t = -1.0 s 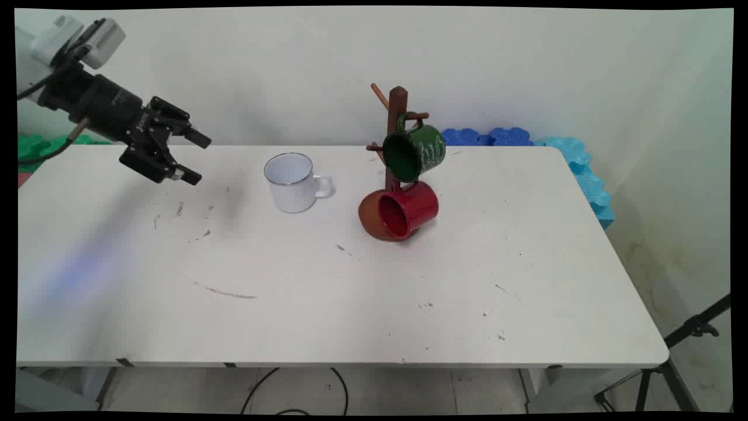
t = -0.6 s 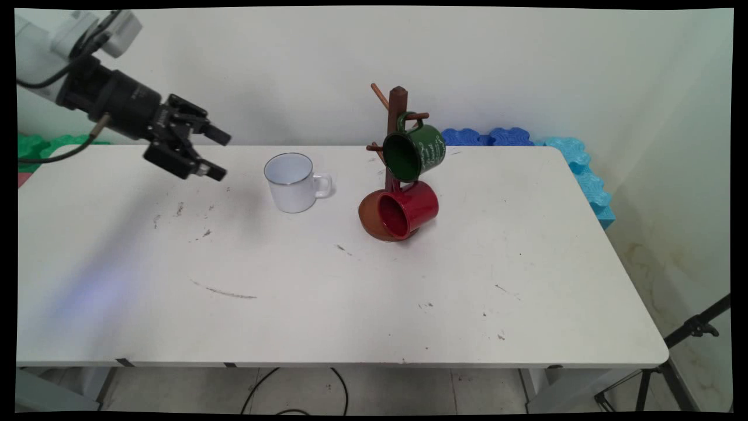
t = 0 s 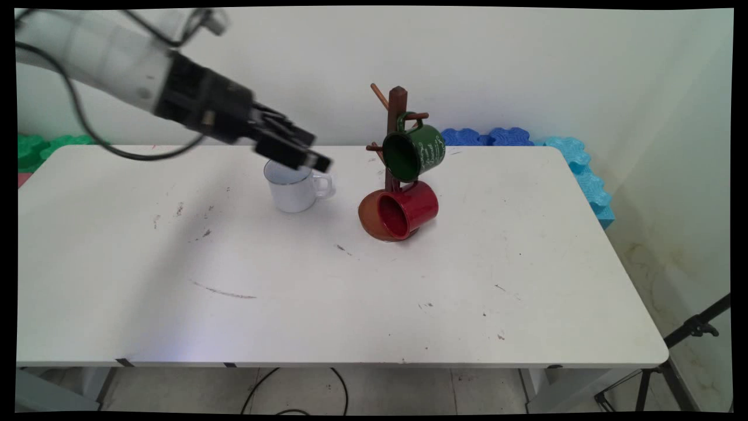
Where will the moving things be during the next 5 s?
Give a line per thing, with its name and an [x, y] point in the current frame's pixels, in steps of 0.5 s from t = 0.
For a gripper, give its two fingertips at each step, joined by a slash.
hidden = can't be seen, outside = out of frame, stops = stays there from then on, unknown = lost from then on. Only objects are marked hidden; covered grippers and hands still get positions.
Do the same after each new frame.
green mug with white lettering: [414, 151] [414, 151] [414, 151] [414, 151] [415, 150] [420, 150] [425, 151] [433, 151] [432, 157] [416, 166] [378, 175]
black robot gripper: [328, 167]/[313, 141] [401, 171]/[387, 157] [438, 181]/[420, 167] [451, 183]/[427, 167] [456, 180]/[425, 162] [450, 172]/[422, 158] [439, 167]/[427, 161] [441, 168]/[434, 163] [438, 173]/[432, 167] [416, 182]/[412, 175] [374, 191]/[373, 184]

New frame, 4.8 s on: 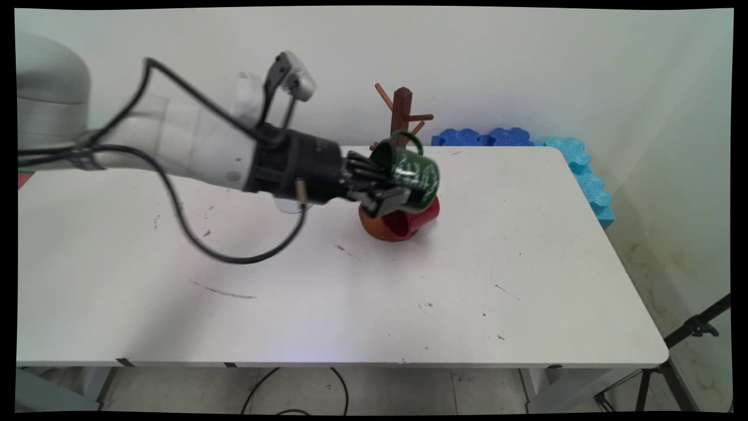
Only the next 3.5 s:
green mug with white lettering: [404, 175] [340, 174] [301, 185] [264, 196] [259, 219] [262, 243] [266, 261] [270, 271]
black robot gripper: [401, 191]/[400, 184] [333, 193]/[334, 186] [294, 205]/[295, 198] [257, 217]/[259, 210] [252, 240]/[253, 233] [254, 266]/[255, 257] [257, 285]/[258, 276] [260, 295]/[261, 286]

